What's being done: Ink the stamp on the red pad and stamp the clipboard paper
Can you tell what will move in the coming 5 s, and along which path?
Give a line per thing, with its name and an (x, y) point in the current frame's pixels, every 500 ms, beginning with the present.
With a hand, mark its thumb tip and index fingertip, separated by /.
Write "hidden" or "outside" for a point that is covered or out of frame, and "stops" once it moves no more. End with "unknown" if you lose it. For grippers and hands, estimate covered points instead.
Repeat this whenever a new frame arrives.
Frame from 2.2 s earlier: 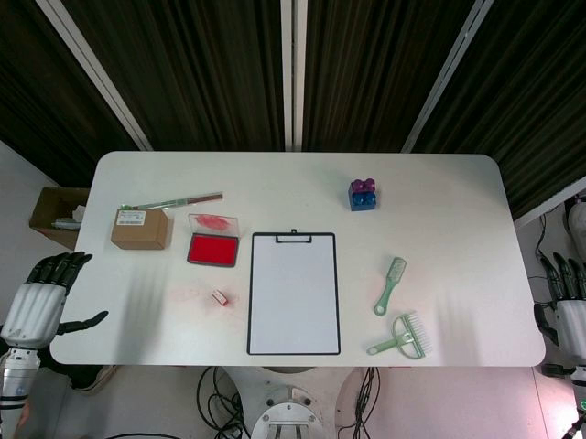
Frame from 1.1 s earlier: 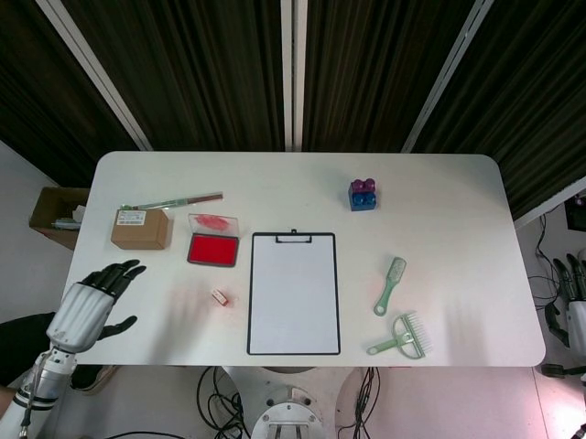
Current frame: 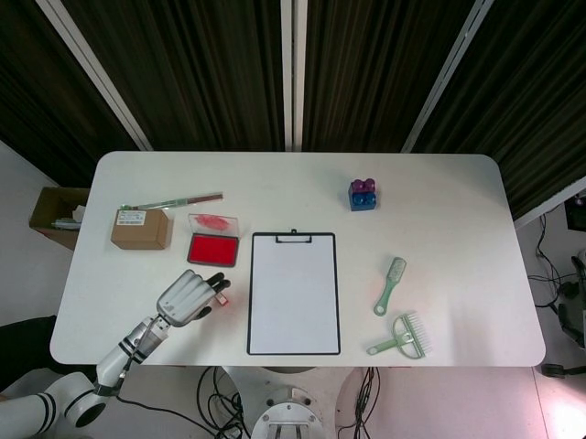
small white and red stamp: (220, 297) (220, 297) (220, 298) (221, 297) (220, 288) (218, 267) (217, 244) (215, 245) (213, 246) (216, 246) (237, 247)
left robot hand: (211, 308)/(229, 284) (217, 303)/(230, 284) (221, 301)/(232, 285) (221, 300)/(231, 286) (220, 292)/(228, 278) (218, 273)/(220, 258) (219, 249)/(221, 237) (218, 249)/(219, 237) (216, 251)/(218, 239) (220, 250)/(221, 239) (239, 251)/(241, 239)

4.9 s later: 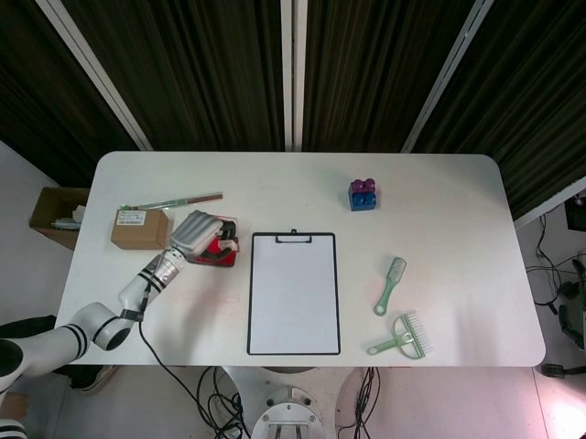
small white and red stamp: (228, 245) (265, 249) (270, 243) (275, 247) (272, 245) (271, 245) (270, 245) (272, 240) (260, 241) (212, 261) (188, 284)
left robot hand: (230, 250)/(232, 238) (267, 254)/(270, 242) (273, 247)/(276, 235) (277, 251)/(280, 240) (275, 249)/(278, 238) (273, 249)/(276, 238) (273, 249)/(275, 238) (275, 244)/(278, 233) (262, 246)/(264, 235) (213, 266)/(215, 254) (189, 289)/(190, 278)
right robot hand: (562, 306)/(574, 261) (566, 310)/(578, 264) (572, 313)/(584, 267) (571, 312)/(584, 266) (572, 312)/(584, 266) (571, 313)/(584, 267) (570, 314)/(584, 267) (573, 314)/(584, 268) (569, 312)/(580, 266) (558, 311)/(569, 266) (555, 312)/(564, 267)

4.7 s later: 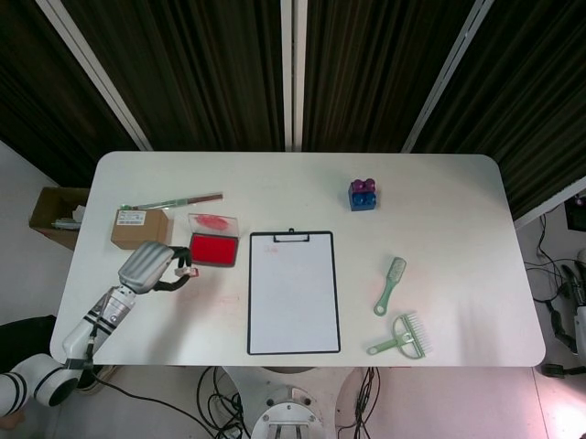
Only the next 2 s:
small white and red stamp: (187, 272) (190, 293) stops
left robot hand: (188, 277)/(189, 265) (190, 297)/(191, 287) (188, 299)/(192, 288) (185, 300)/(192, 287) (183, 299)/(193, 277)

